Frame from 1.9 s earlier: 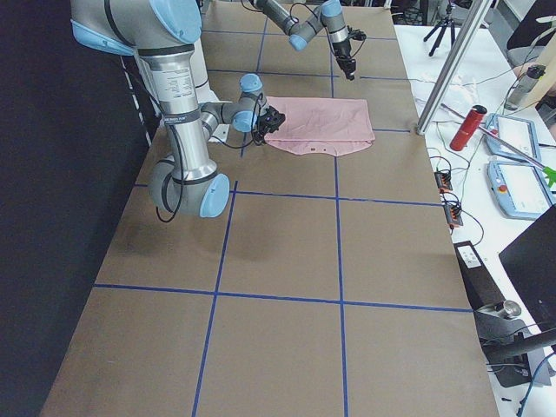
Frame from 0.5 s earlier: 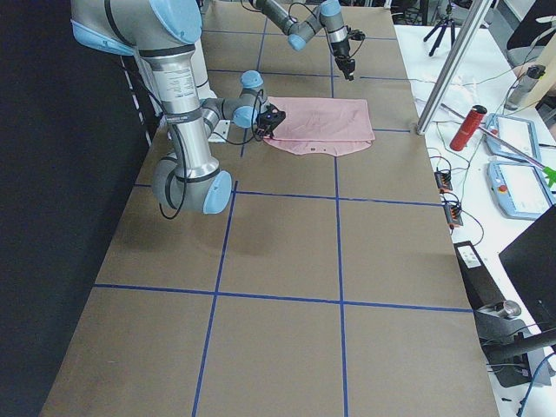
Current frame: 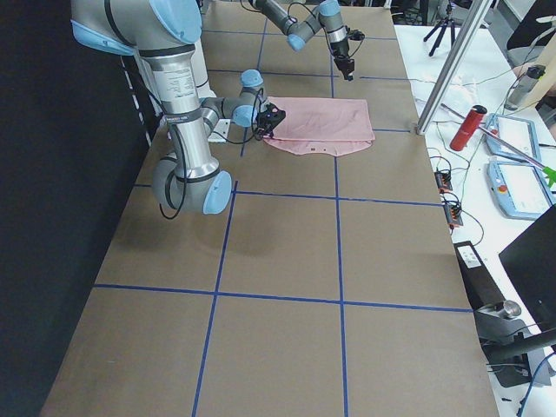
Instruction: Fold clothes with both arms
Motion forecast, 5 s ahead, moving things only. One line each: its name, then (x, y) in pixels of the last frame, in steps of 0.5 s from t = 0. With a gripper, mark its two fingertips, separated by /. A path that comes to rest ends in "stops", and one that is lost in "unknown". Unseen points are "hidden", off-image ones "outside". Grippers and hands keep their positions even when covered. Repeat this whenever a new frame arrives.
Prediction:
robot's left gripper: (348, 80)/(352, 81) (348, 80)/(352, 81) (348, 80)/(352, 81) (348, 80)/(352, 81) (348, 80)/(352, 81) (346, 79)/(350, 80) (313, 82)/(317, 83) (275, 89)/(280, 91) (264, 94)/(269, 97) (263, 96)/(268, 99) (266, 99)/(268, 101)

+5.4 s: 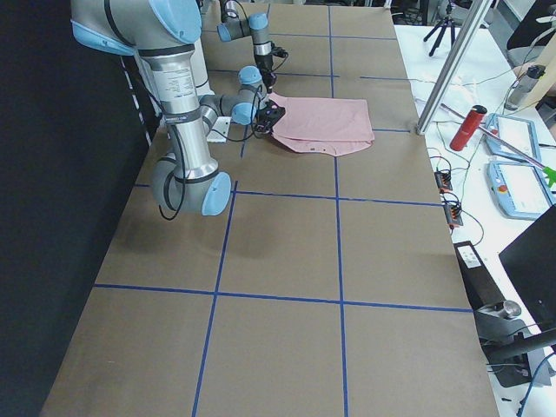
pink shirt: (320, 123) (323, 124) (326, 125) (328, 126) stops
robot's left gripper: (271, 94)/(271, 94) (271, 75)/(271, 75) (310, 76)/(310, 76) (330, 75)/(330, 75) (334, 77)/(334, 78) (351, 85)/(352, 86) (359, 76)/(367, 79) (355, 59)/(360, 63) (353, 17)/(351, 22) outside outside
robot's right gripper: (272, 133)/(272, 133) (271, 117)/(271, 118) (307, 112)/(306, 112) (334, 113)/(333, 114) (343, 118)/(342, 119) (364, 130)/(359, 136) (386, 133)/(376, 148) (388, 145)/(380, 163) (392, 198)/(393, 223) (377, 245)/(385, 274) (357, 244)/(363, 273)

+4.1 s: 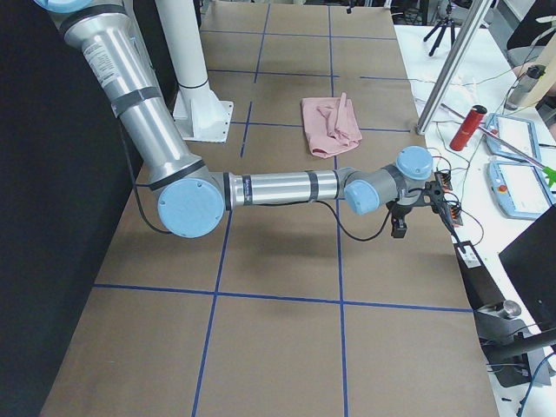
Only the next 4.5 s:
robot's left gripper: (353, 10)/(351, 16) outside outside outside outside outside outside stops
robot's right gripper: (391, 207)/(394, 232) (374, 249)/(382, 279) (354, 243)/(359, 272) (343, 240)/(348, 269) (340, 238)/(345, 267) (332, 239)/(337, 268) (330, 241)/(334, 270) (326, 244)/(330, 273) (322, 247)/(326, 276) (322, 247)/(325, 276)

